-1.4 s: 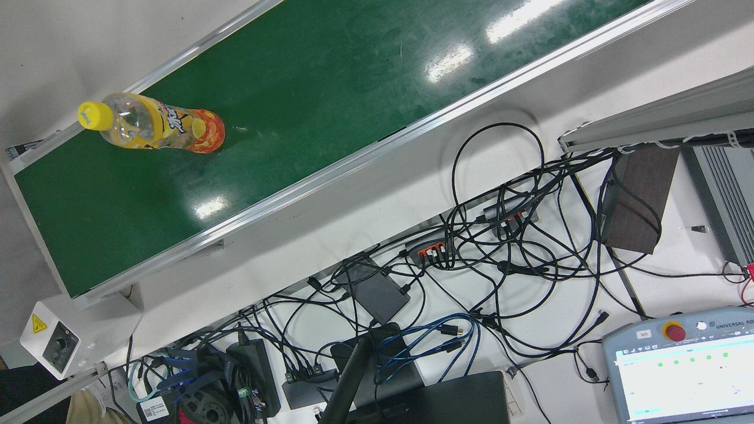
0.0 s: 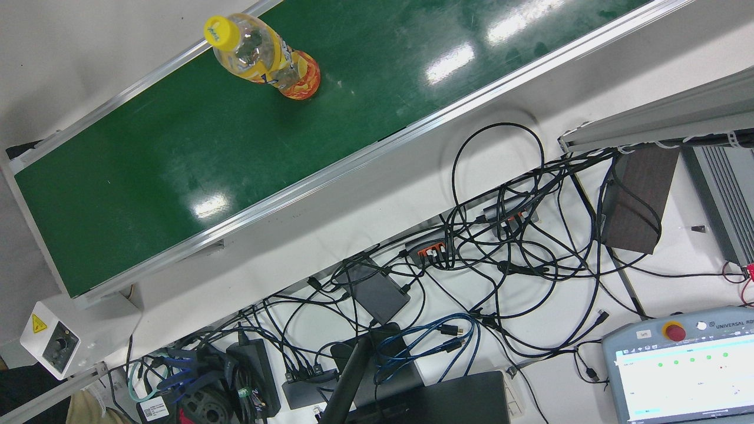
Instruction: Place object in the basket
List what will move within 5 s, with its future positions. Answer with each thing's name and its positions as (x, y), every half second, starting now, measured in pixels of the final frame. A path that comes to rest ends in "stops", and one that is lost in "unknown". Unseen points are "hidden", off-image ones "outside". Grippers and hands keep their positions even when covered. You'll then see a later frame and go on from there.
iced tea bottle with yellow cap: (266, 57) (310, 34) (361, 23) (412, 11) (448, 4) hidden hidden hidden hidden hidden hidden

